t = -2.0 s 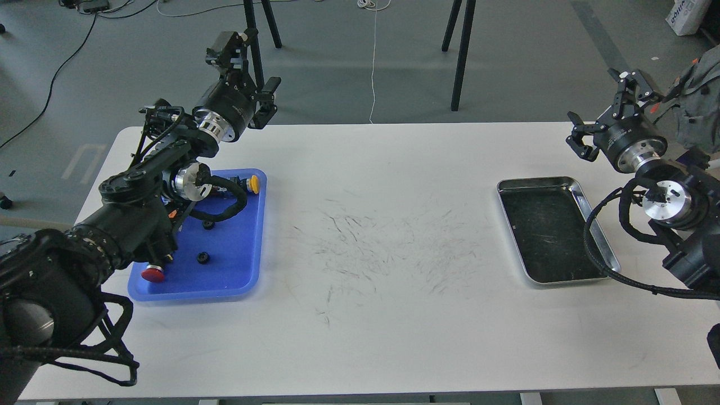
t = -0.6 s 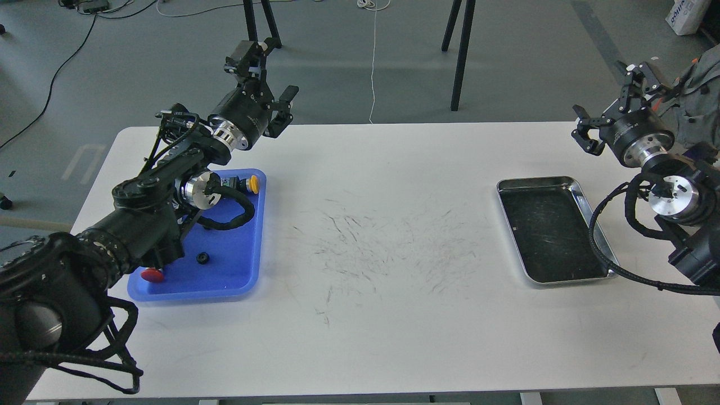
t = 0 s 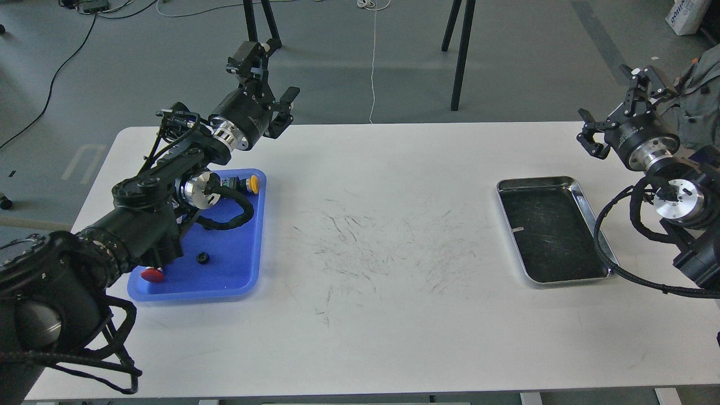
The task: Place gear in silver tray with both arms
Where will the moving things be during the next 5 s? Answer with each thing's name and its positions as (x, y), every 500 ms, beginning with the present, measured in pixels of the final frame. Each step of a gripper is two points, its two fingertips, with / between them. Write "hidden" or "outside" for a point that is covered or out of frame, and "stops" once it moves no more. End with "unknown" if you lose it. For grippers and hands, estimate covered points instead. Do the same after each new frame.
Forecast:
robot's left gripper: (274, 44)/(292, 87) (266, 49)/(281, 91) (264, 49)/(278, 91) (266, 51)/(281, 94) (267, 54)/(281, 97) (284, 63)/(291, 104) (305, 92)/(297, 126) (310, 117)/(288, 140) (304, 147)/(273, 149) (281, 182)/(249, 172) (247, 205)/(217, 186)
robot's right gripper: (622, 69)/(584, 109) (620, 70)/(582, 110) (619, 71)/(581, 110) (619, 70)/(581, 109) (617, 69)/(578, 109) (618, 67)/(579, 106) (622, 66)/(583, 106) (623, 67)/(584, 107) (625, 68)/(586, 108) (640, 66)/(600, 107) (644, 72)/(604, 112)

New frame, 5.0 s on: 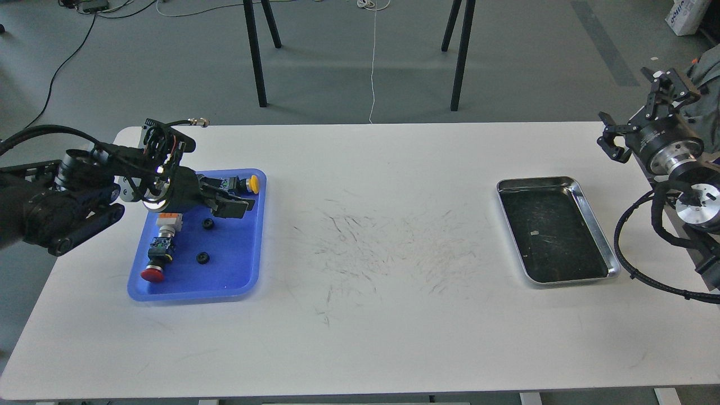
small black gear: (208, 224) hidden hidden hidden (208, 224) (208, 224) (208, 224) (209, 224) (211, 213) (217, 188) (244, 149)
robot's left gripper: (248, 205)/(218, 186) (233, 217)/(207, 197) (228, 227)/(202, 205) (234, 221)/(208, 199) (220, 229)/(196, 209) (224, 231)/(205, 214) (219, 232)/(207, 221) (213, 226)/(209, 222) (215, 219)/(211, 215) (220, 186)/(216, 182) (248, 145)/(243, 142)
robot's right gripper: (644, 72)/(604, 112) (644, 74)/(604, 114) (644, 78)/(604, 118) (643, 84)/(605, 123) (643, 84)/(605, 124) (644, 87)/(606, 127) (646, 88)/(607, 127) (645, 91)/(607, 130) stops

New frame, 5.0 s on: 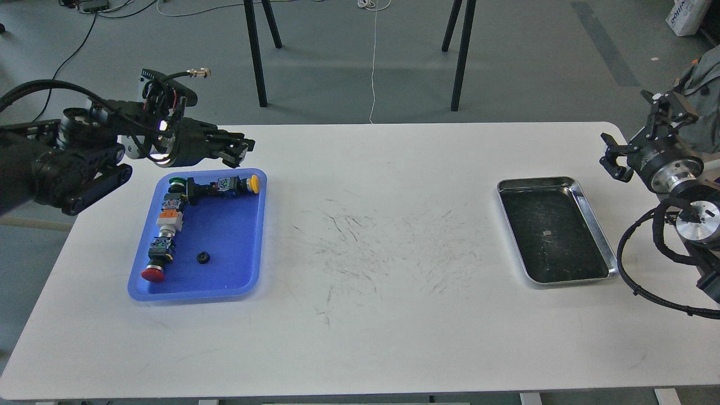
small black gear: (246, 145) (327, 160) (374, 186) (384, 198) (383, 203) (389, 222) (387, 241) (387, 247) stops
robot's left gripper: (257, 145)/(252, 142) (336, 161)/(332, 157) (381, 187)/(377, 183) (395, 195)/(391, 191) (384, 201)/(380, 197) (394, 227)/(390, 222) (391, 246)/(385, 241) (398, 246)/(385, 235) (435, 190)/(402, 180) (431, 37)/(400, 61) outside/(369, 23)
robot's right gripper: (644, 94)/(606, 133) (644, 94)/(607, 133) (643, 95)/(605, 133) (643, 99)/(606, 138) (644, 98)/(606, 137) (645, 98)/(608, 137) (640, 100)/(604, 139) (639, 99)/(602, 138) (640, 99)/(603, 137) (563, 100)/(550, 142) (569, 84)/(557, 127)

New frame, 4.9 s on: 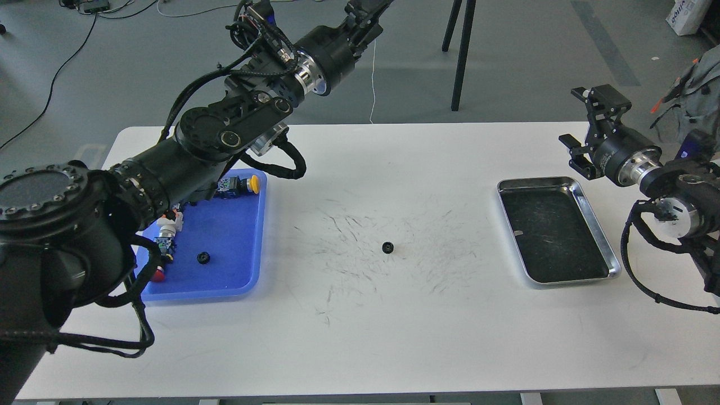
robot's right gripper: (573, 89)/(561, 132) (466, 119)/(491, 140) (443, 220)/(471, 194) (410, 251)/(430, 214) (389, 255)/(409, 221) (388, 261)/(404, 239) (377, 260)/(391, 240) (381, 251)/(393, 235) (383, 252)/(393, 239) (384, 252)/(389, 245) (387, 253)/(390, 249)

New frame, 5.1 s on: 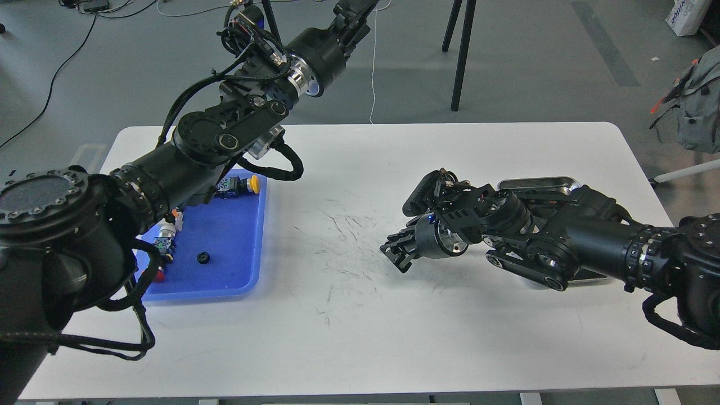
small black gear: (388, 247) (414, 207) (473, 176) (527, 177) (569, 183) (552, 202) (543, 203) stops
robot's left gripper: outside/(363, 23) outside/(363, 24) outside/(364, 25) outside/(363, 27) outside/(364, 26) outside/(363, 26) outside/(361, 33) (377, 1)/(358, 38) stops
robot's right gripper: (388, 252)/(391, 247) (412, 208)/(416, 204) (478, 175)/(482, 171) (545, 171)/(550, 167) (566, 186)/(571, 183) (540, 203)/(545, 201) (540, 202)/(547, 199) (540, 202)/(551, 198) (530, 202)/(559, 189) (522, 152)/(562, 145) (553, 25)/(579, 55)

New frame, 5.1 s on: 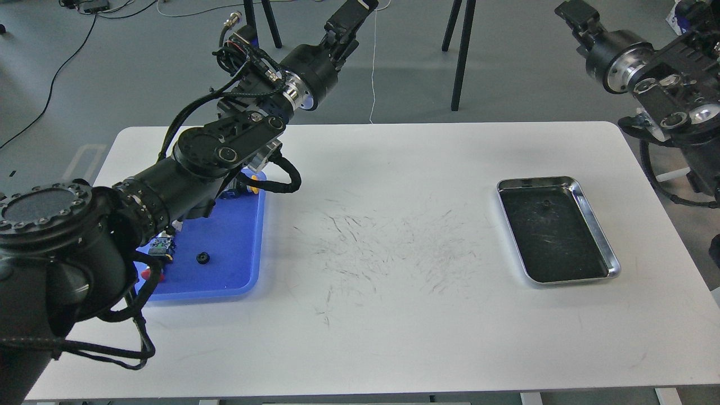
robot's left gripper: (368, 1)/(351, 38) (363, 14)/(349, 52) (365, 61)/(346, 91) (348, 123)/(319, 134) (291, 173)/(259, 170) (248, 204)/(216, 191) (246, 209)/(214, 195) (226, 202)/(193, 188) (209, 218)/(178, 199) (216, 226)/(193, 206) (213, 246)/(195, 223)
robot's right gripper: (564, 4)/(580, 43) outside/(550, 26) outside/(500, 50) outside/(509, 35) outside/(523, 33) outside/(530, 36) (569, 2)/(541, 54) (567, 26)/(540, 75) (567, 49)/(542, 95) (568, 61)/(544, 106) (569, 64)/(545, 109)

